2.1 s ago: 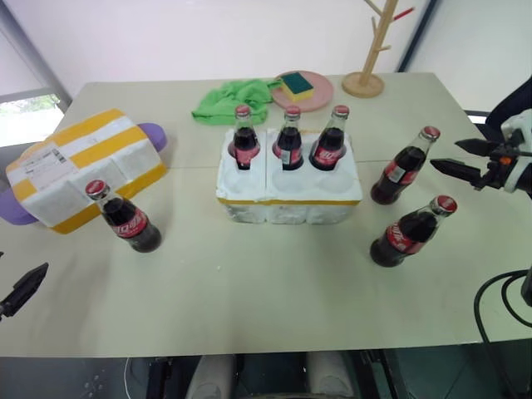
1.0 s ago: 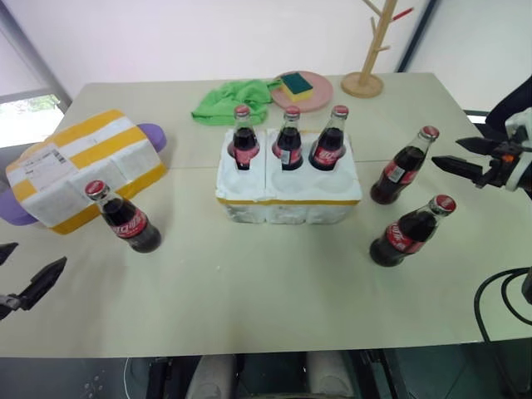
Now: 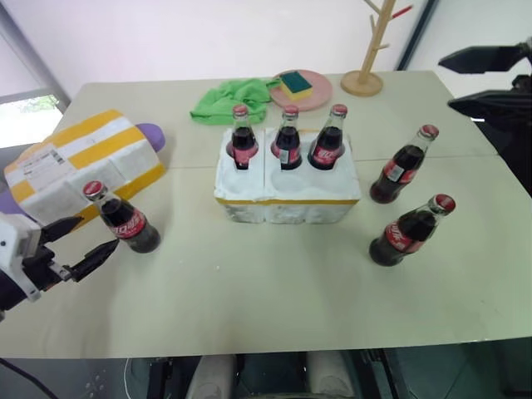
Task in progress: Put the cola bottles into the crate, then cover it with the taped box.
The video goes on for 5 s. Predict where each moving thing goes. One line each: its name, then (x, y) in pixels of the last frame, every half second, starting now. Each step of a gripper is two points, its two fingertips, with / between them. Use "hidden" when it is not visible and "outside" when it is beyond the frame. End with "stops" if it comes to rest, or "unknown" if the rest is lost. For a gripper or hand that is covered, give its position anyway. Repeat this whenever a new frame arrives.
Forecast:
glass cola bottle: (125, 219) (127, 217) (123, 219) (125, 217) (128, 216) (132, 140) (175, 103) (233, 126) (237, 149) (241, 163) (240, 165)
left gripper: (84, 217)/(119, 239) (109, 214)/(142, 241) (115, 208)/(147, 231) (127, 201)/(157, 219) (138, 200)/(164, 216) (156, 130)/(180, 151) (202, 99)/(224, 120) (252, 127)/(269, 142) (252, 150)/(266, 168) (239, 146)/(256, 171) (179, 80)/(199, 115)
right gripper: (438, 62)/(447, 103) (401, 88)/(430, 136) (403, 96)/(431, 141) (396, 95)/(425, 140) (377, 108)/(408, 154) (375, 123)/(400, 168) (383, 124)/(398, 170) (389, 120)/(395, 167) (387, 112)/(390, 158) (389, 98)/(392, 144) (418, 74)/(419, 116)

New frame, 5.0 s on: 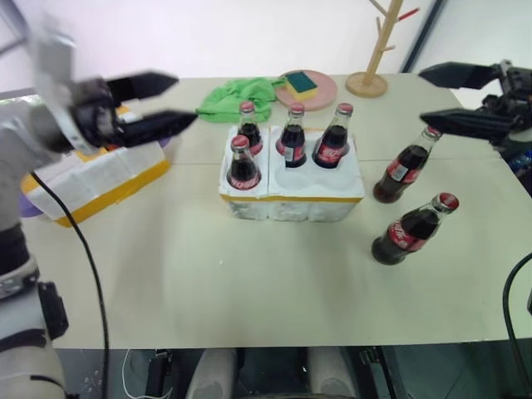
glass cola bottle: (409, 233) (409, 233) (409, 233) (409, 233) (409, 233) (409, 229) (415, 174) (379, 107) (305, 132) (291, 159) (289, 163)
left gripper: (179, 80)/(199, 115) (214, 83)/(227, 122) (249, 116)/(260, 153) (285, 150)/(293, 184) (286, 155)/(294, 191) (283, 153)/(291, 189) (270, 153)/(279, 189) (245, 158)/(258, 196) (226, 156)/(246, 193) (224, 151)/(246, 188) (233, 151)/(252, 189)
right gripper: (418, 74)/(419, 116) (438, 113)/(430, 147) (445, 168)/(431, 199) (452, 224)/(432, 250) (409, 216)/(392, 241) (389, 208)/(375, 230) (385, 155)/(376, 177) (342, 91)/(337, 120) (277, 121)/(271, 148) (273, 147)/(265, 175) (291, 128)/(282, 164)

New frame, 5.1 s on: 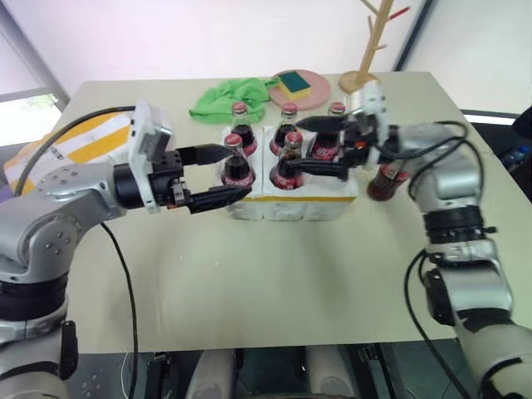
glass cola bottle: (402, 168) (402, 168) (402, 168) (402, 168) (401, 167) (405, 137) (393, 108) (352, 144) (336, 163) (332, 164) (329, 164)
left gripper: (234, 150)/(253, 189) (251, 150)/(265, 190) (268, 152)/(279, 193) (278, 153)/(288, 195) (280, 155)/(290, 198) (280, 159)/(291, 200) (278, 161)/(289, 201) (278, 159)/(289, 199) (269, 156)/(282, 197) (231, 155)/(249, 197) (92, 181)/(131, 221)
right gripper: (295, 124)/(285, 162) (353, 134)/(336, 165) (398, 152)/(373, 174) (416, 160)/(388, 177) (399, 154)/(378, 170) (398, 124)/(381, 140) (382, 98)/(365, 118) (346, 132)/(329, 158) (341, 140)/(324, 173) (370, 119)/(359, 155) (398, 96)/(398, 135)

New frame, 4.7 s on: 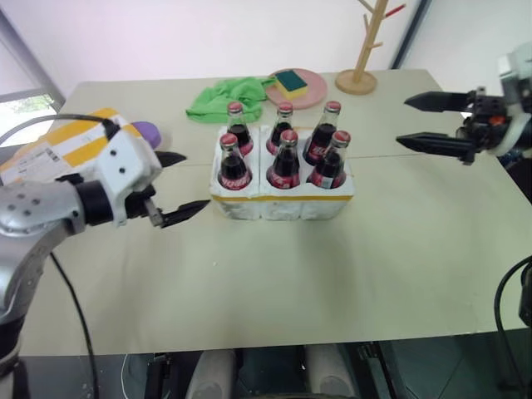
white foam box with yellow tape: (77, 170) (77, 170) (77, 170) (77, 170) (77, 170) (76, 169) (72, 161) (73, 115) (108, 44) (229, 39) (286, 89)
left gripper: (187, 157)/(210, 200) (28, 196)/(79, 234) outside outside (2, 198)/(33, 221) (12, 196)/(38, 216) (12, 189)/(31, 204) (2, 144)/(14, 160) (12, 50)/(27, 66) (125, 34)/(136, 54) (193, 75)/(199, 96)
right gripper: (404, 101)/(396, 139) (394, 92)/(400, 133) (362, 112)/(382, 161) (355, 111)/(372, 157) (362, 106)/(377, 151) (371, 103)/(384, 147) (372, 105)/(384, 149) (384, 104)/(391, 143) (390, 112)/(391, 148) (412, 115)/(409, 149) (412, 116)/(407, 149)

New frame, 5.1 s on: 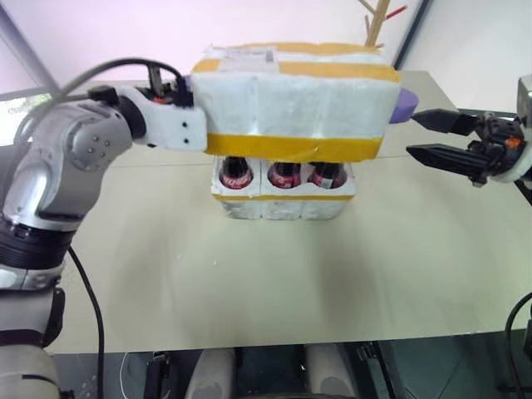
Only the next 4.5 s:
white foam box with yellow tape: (293, 101) (294, 125) (290, 132) (291, 136) (293, 136) (293, 136) (292, 136) (290, 136) (292, 136) (284, 136)
left gripper: (204, 86)/(209, 106) (210, 115)/(214, 135) (206, 128)/(210, 148) (202, 131)/(216, 160) (156, 137)/(177, 180) (113, 30)/(144, 55) (201, 26)/(230, 41) (273, 68)/(298, 98) (206, 46)/(237, 68) (98, 145)/(121, 174)
right gripper: (411, 116)/(406, 149) (402, 112)/(398, 144) (409, 132)/(408, 166) (411, 147)/(411, 181) (414, 152)/(411, 186) (416, 166)/(412, 198) (417, 176)/(411, 207) (417, 188)/(409, 215) (415, 171)/(407, 199) (414, 162)/(407, 192)

